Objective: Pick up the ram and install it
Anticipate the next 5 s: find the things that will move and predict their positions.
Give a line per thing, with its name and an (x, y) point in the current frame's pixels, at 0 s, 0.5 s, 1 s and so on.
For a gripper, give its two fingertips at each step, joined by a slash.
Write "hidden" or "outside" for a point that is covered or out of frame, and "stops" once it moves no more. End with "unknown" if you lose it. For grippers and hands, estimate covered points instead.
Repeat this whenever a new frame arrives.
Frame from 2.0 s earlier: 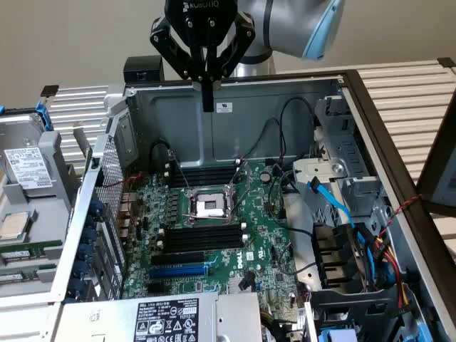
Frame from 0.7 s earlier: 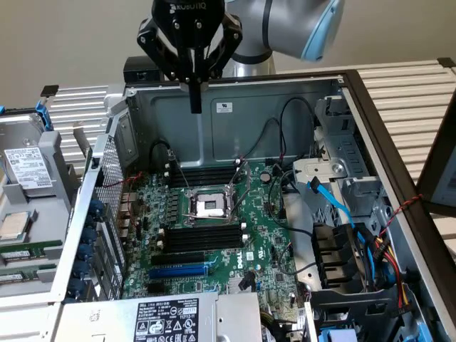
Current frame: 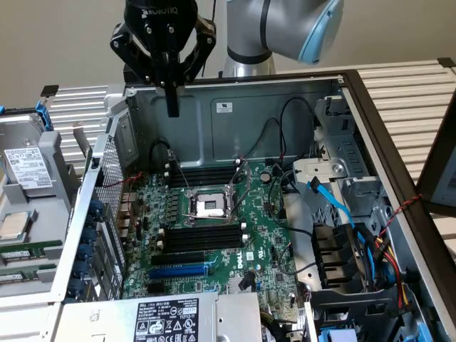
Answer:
black two-finger gripper: (171, 116)/(176, 116) (155, 121)/(160, 121) (140, 127)/(145, 127) (123, 132)/(129, 132) (107, 137)/(113, 137) (90, 139)/(95, 139) (72, 141)/(77, 140) (55, 143)/(61, 142) (39, 145)/(46, 143) (23, 147)/(30, 144) (9, 150)/(15, 146)

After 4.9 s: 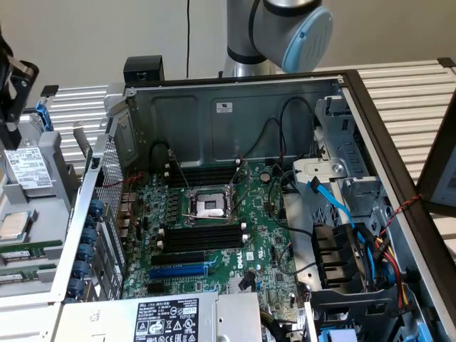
black two-finger gripper: (11, 150)/(17, 145) (2, 151)/(6, 147) (0, 153)/(2, 147) (0, 155)/(0, 148) (0, 156)/(0, 148) (0, 158)/(0, 149) (0, 161)/(0, 151) (0, 164)/(0, 153) (0, 168)/(0, 155) (0, 171)/(0, 158) (0, 174)/(0, 161)

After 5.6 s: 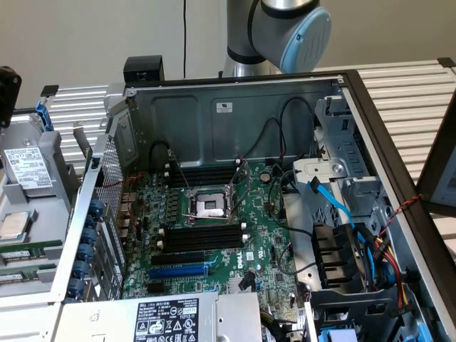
black two-finger gripper: (0, 177)/(0, 164) (0, 180)/(0, 167) (0, 183)/(1, 169) (0, 186)/(1, 172) (0, 188)/(3, 174) (0, 189)/(4, 175) (0, 191)/(5, 177) (0, 193)/(7, 179) (2, 197)/(9, 183) (3, 204)/(10, 189) (4, 211)/(11, 196)

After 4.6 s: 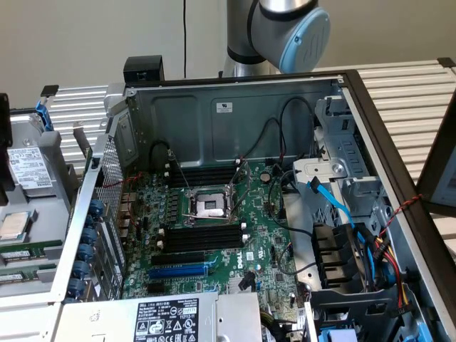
black two-finger gripper: (4, 205)/(11, 190) (4, 212)/(11, 197) (5, 220)/(11, 205) (5, 229)/(11, 214) (8, 236)/(13, 221) (10, 245)/(14, 230) (11, 254)/(16, 240) (14, 258)/(19, 244) (18, 262)/(22, 248) (22, 265)/(26, 253) (26, 269)/(28, 256)

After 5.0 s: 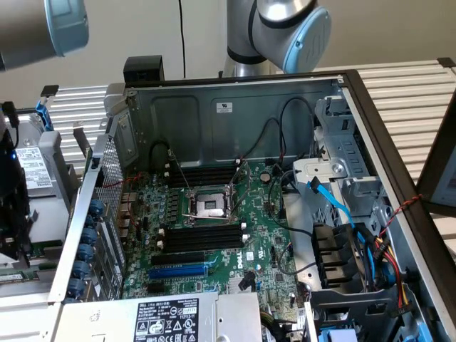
black two-finger gripper: (26, 269)/(28, 256) (26, 274)/(29, 261) (26, 277)/(29, 265) (26, 278)/(29, 267) (26, 279)/(29, 267) (26, 279)/(29, 268) (26, 279)/(29, 269) (27, 279)/(30, 269) (28, 278)/(30, 270) stops

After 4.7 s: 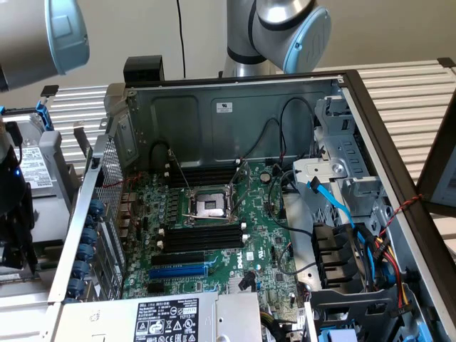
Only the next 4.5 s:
green RAM stick: (19, 274) (19, 274) (19, 274) (19, 274) (19, 274) (19, 271) (18, 266) (17, 260) (13, 250) (9, 239)
black two-finger gripper: (30, 276)/(31, 271) (30, 276)/(31, 271) (30, 276)/(31, 271) (30, 276)/(31, 271) (29, 276)/(31, 271) (27, 272)/(29, 268) (24, 267)/(26, 262) (21, 261)/(23, 257) (16, 251)/(18, 247) (10, 240)/(12, 236)

